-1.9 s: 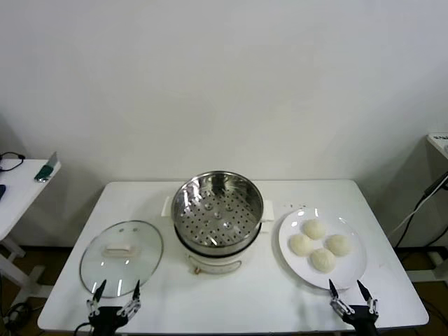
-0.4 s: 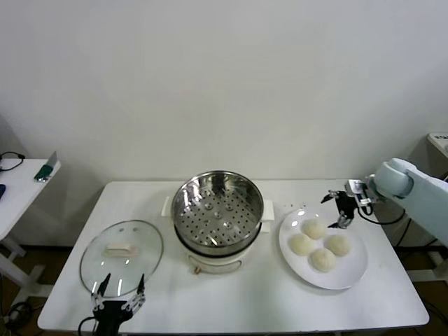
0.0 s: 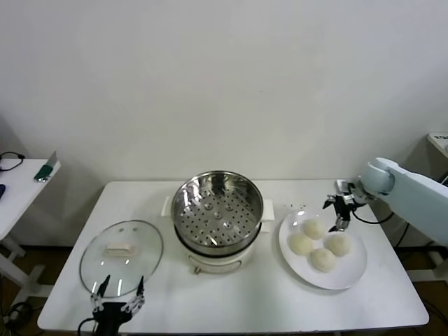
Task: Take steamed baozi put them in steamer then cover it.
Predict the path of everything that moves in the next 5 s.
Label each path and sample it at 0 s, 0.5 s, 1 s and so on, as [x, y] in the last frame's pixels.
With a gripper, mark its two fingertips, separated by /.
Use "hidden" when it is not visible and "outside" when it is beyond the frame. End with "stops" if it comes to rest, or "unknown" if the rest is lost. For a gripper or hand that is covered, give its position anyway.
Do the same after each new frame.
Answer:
white baozi: [314, 229] [314, 229] [313, 228] [311, 211] [262, 193] [223, 181] [220, 191] [218, 196] stops
robot's right gripper: [319, 212]/[324, 235] [314, 215]/[318, 237] [313, 218]/[316, 235] [299, 184]/[307, 201] [235, 157]/[253, 170] [209, 183]/[229, 188] [209, 193]/[228, 196] [207, 187]/[232, 193] [265, 170]/[284, 191] [305, 212]/[313, 238] [304, 226]/[308, 251]

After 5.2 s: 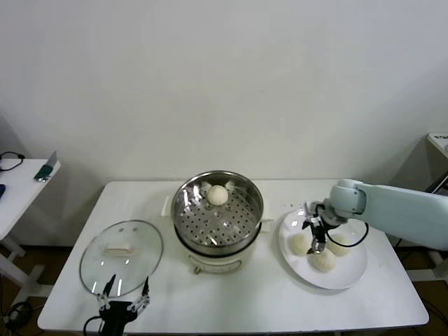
white baozi: [301, 244] [300, 244] [297, 204] [239, 180] [203, 200] [193, 210] stops
robot's left gripper: [114, 276]/[146, 277] [114, 275]/[145, 277] [116, 273]/[147, 275] [114, 271]/[145, 273] [111, 272]/[143, 273] [112, 271]/[144, 273] [114, 268]/[145, 270] [116, 266]/[147, 268] [117, 268]/[148, 270] [118, 271]/[148, 274] [119, 271]/[150, 274]
robot's right gripper: [302, 230]/[305, 255] [300, 233]/[302, 252] [296, 188]/[298, 207] [229, 171]/[230, 192] [199, 194]/[200, 214] [193, 199]/[194, 222] [222, 183]/[227, 207] [301, 204]/[309, 229] [318, 231]/[326, 257] [320, 242]/[327, 268] [320, 248]/[325, 269]

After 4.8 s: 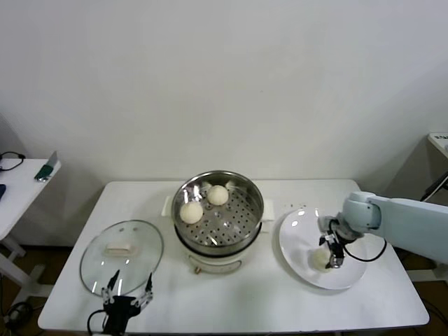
white baozi: [323, 260] [323, 258] [315, 222] [282, 226] [248, 230] [215, 234] stops
white baozi: hidden hidden [339, 244] [339, 244] [339, 244] [339, 244] [339, 244] [339, 244] [339, 244] [339, 244] [335, 235]
robot's right gripper: [319, 246]/[325, 269] [319, 246]/[325, 266] [305, 207]/[316, 224] [235, 180]/[255, 191] [209, 221]/[231, 225] [202, 235]/[226, 238] [213, 202]/[240, 210] [299, 176]/[316, 197] [337, 214]/[347, 238] [339, 231]/[346, 255] [338, 237]/[343, 255]

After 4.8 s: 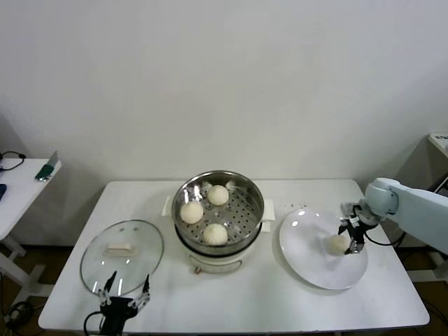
white baozi: [339, 244] [329, 220] [298, 194] [252, 185] [240, 202] [242, 210] stops
robot's left gripper: [115, 272]/[147, 275] [117, 271]/[148, 274] [118, 268]/[149, 272] [116, 267]/[147, 270] [114, 267]/[146, 270] [114, 266]/[145, 269] [115, 265]/[146, 268] [113, 256]/[145, 259] [108, 245]/[141, 248] [87, 237]/[121, 244] [94, 244]/[111, 257]
robot's right gripper: [338, 235]/[344, 255] [333, 224]/[338, 242] [296, 177]/[302, 196] [244, 177]/[249, 196] [241, 196]/[246, 215] [240, 201]/[245, 220] [238, 187]/[243, 213] [255, 133]/[243, 155] [321, 139]/[299, 151] [340, 219]/[316, 226] [344, 248]/[318, 251]

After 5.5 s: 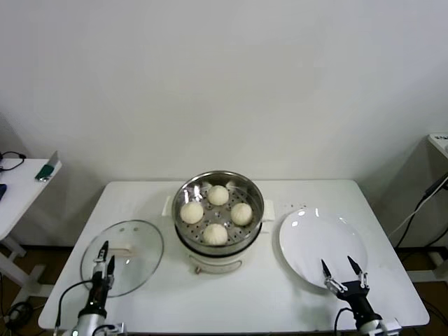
glass lid with white handle: [121, 258] [121, 258] [122, 257] [119, 256] [106, 246] [107, 219] [144, 198] [195, 194] [213, 201] [221, 207] [219, 208]
robot's left gripper: [107, 244]/[114, 258] [112, 234]/[116, 248] [115, 232]/[118, 244] [114, 238]/[115, 241] [105, 232]/[105, 234] [89, 198]/[90, 200] [127, 176]/[128, 178] [181, 170]/[182, 172] [213, 175]/[214, 177] [215, 183]/[216, 185] [211, 185]/[211, 187]
robot's right gripper: [350, 256]/[324, 258] [352, 258]/[325, 260] [351, 257]/[324, 258] [349, 256]/[322, 257] [348, 252]/[321, 254] [346, 248]/[318, 250] [343, 245]/[316, 247] [343, 245]/[316, 248] [348, 246]/[320, 249] stops

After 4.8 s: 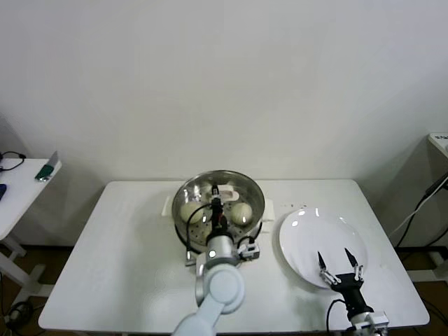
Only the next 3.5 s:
robot's left gripper: [214, 185]/[214, 186] [211, 186]/[211, 188] [210, 186]/[211, 187] [211, 187]/[212, 193] [206, 184]/[212, 202] [171, 180]/[193, 198] [103, 213]/[136, 219] [92, 243]/[125, 243]
robot's right gripper: [348, 249]/[320, 251] [346, 249]/[319, 252] [345, 249]/[318, 252] [344, 248]/[316, 251] [339, 248]/[313, 251] [340, 244]/[313, 246] [342, 241]/[314, 242] [343, 246]/[316, 245]

